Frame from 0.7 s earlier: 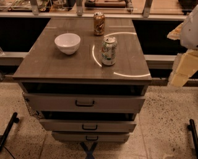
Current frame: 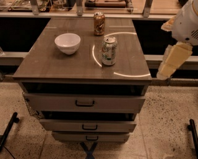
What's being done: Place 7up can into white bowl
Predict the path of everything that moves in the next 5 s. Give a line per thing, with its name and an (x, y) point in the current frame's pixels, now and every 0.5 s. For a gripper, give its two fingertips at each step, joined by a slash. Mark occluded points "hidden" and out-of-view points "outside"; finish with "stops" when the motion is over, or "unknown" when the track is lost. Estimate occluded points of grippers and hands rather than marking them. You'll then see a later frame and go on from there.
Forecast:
green and silver 7up can: (109, 51) (109, 51) (109, 51) (109, 51) (109, 51) (109, 51) (107, 49) (106, 39) (96, 28) (85, 21) (75, 21)
robot gripper: (161, 77)/(162, 28) (137, 60)/(150, 20) (122, 55)/(139, 20) (112, 54)/(129, 25) (103, 53)/(119, 30) (100, 52)/(109, 37) (100, 48)/(105, 38) (99, 37)/(104, 27) (89, 27)/(95, 17) (78, 20)/(83, 10) (68, 20)/(73, 11)

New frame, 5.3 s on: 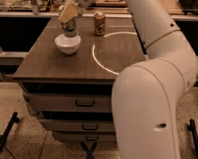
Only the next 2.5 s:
green and silver 7up can: (68, 21) (66, 26) (64, 30) (67, 33) (70, 36) (72, 37)
robot gripper: (61, 20)/(66, 11) (59, 25)/(64, 15) (58, 29)/(62, 19) (66, 30)/(73, 16) (74, 31)/(83, 12) (80, 32)/(90, 9)

